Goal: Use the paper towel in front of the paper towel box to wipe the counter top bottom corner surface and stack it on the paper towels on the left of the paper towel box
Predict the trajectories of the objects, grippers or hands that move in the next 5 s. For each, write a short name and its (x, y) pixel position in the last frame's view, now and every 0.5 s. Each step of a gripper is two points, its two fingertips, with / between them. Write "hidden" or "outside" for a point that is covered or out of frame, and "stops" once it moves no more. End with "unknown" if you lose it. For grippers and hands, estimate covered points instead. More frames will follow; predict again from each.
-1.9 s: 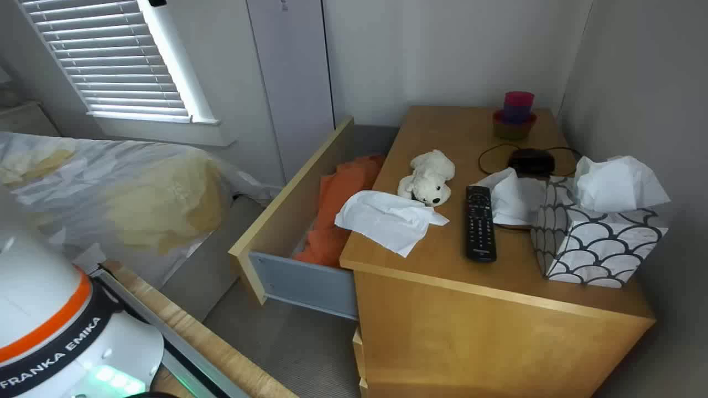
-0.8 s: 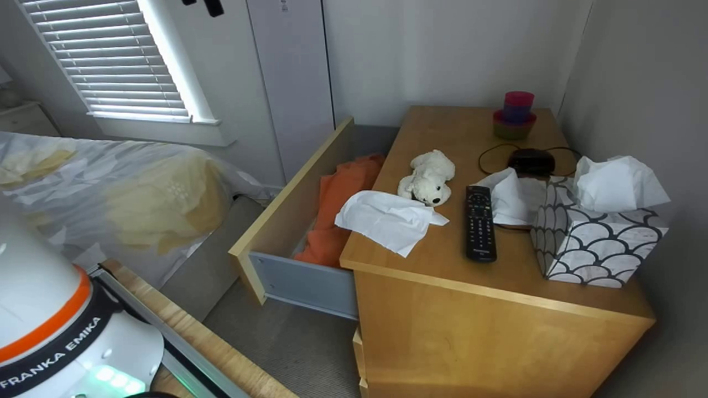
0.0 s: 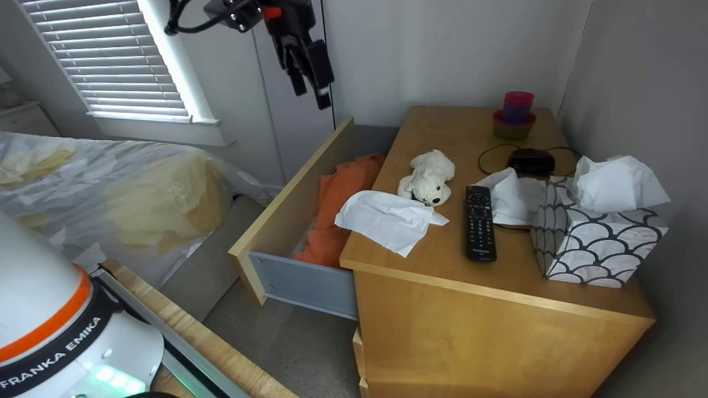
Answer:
gripper: (326, 107)/(303, 96) (349, 143)/(323, 132) (350, 141)/(324, 130) (375, 176)/(349, 163) (394, 202)/(367, 187) (397, 214)/(373, 201) (400, 214)/(375, 201) (396, 216)/(374, 204) (393, 217)/(381, 210) (390, 214)/(389, 213) (394, 205)/(393, 205)

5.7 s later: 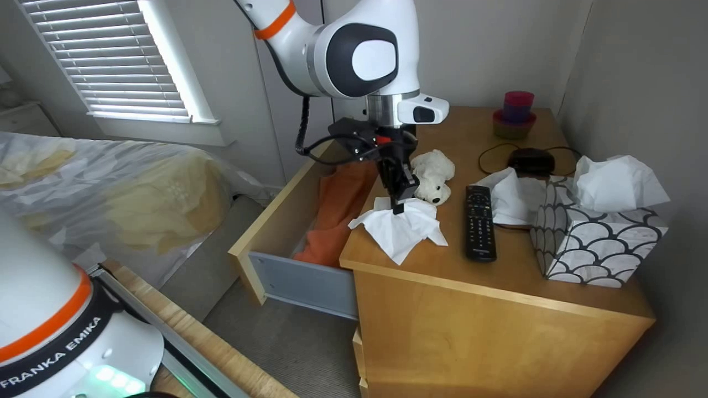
white paper towel: (399, 227) (406, 228) (412, 229) (419, 227) (415, 224) (396, 226) (381, 225) (393, 222) (417, 226) (414, 238) (400, 246)
gripper: (398, 212)/(397, 212) (403, 216)/(402, 215) (409, 230)/(409, 230) (426, 227)/(426, 227) (421, 224)/(420, 224) (399, 227)/(399, 227) (382, 225)/(381, 225) (395, 217)/(394, 217) (422, 223)/(421, 223) (428, 239)/(428, 238) (400, 245)/(399, 244)

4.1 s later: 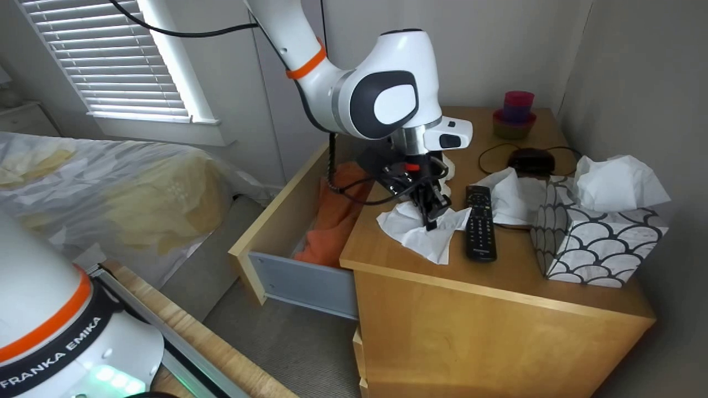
white paper towel: (424, 229) (411, 242) (395, 244) (390, 234) (397, 230) (409, 233) (415, 237) (387, 234) (392, 198) (418, 167) (444, 150)
gripper: (430, 227)/(429, 227) (423, 242)/(422, 241) (394, 243)/(394, 243) (389, 234)/(388, 233) (403, 220)/(403, 220) (432, 224)/(431, 223) (420, 235)/(419, 235) (385, 233)/(384, 232) (386, 193)/(385, 192) (419, 138)/(418, 138) (430, 128)/(430, 127)

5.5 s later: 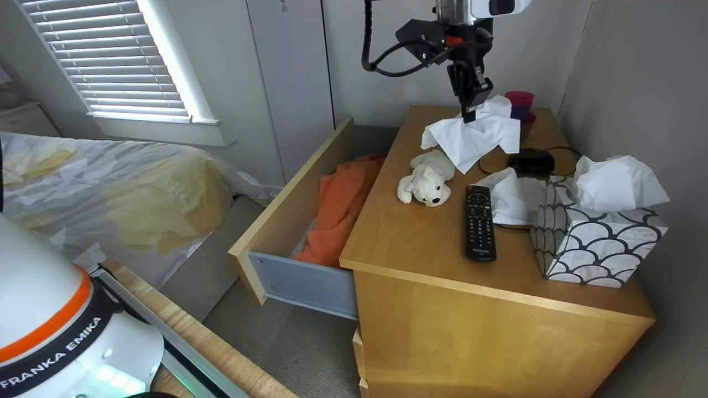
white paper towel: (472, 133) (497, 151) (518, 169) (521, 184) (514, 160) (519, 164) (521, 168) (522, 168) (524, 172) stops
gripper: (469, 121)/(469, 121) (495, 139)/(494, 139) (519, 158)/(518, 158) (526, 172)/(523, 167) (526, 148)/(511, 137) (543, 149)/(520, 138) (554, 153)/(527, 144) (558, 145)/(529, 136) (549, 147)/(520, 139) (517, 115)/(477, 110) (485, 92)/(437, 87)

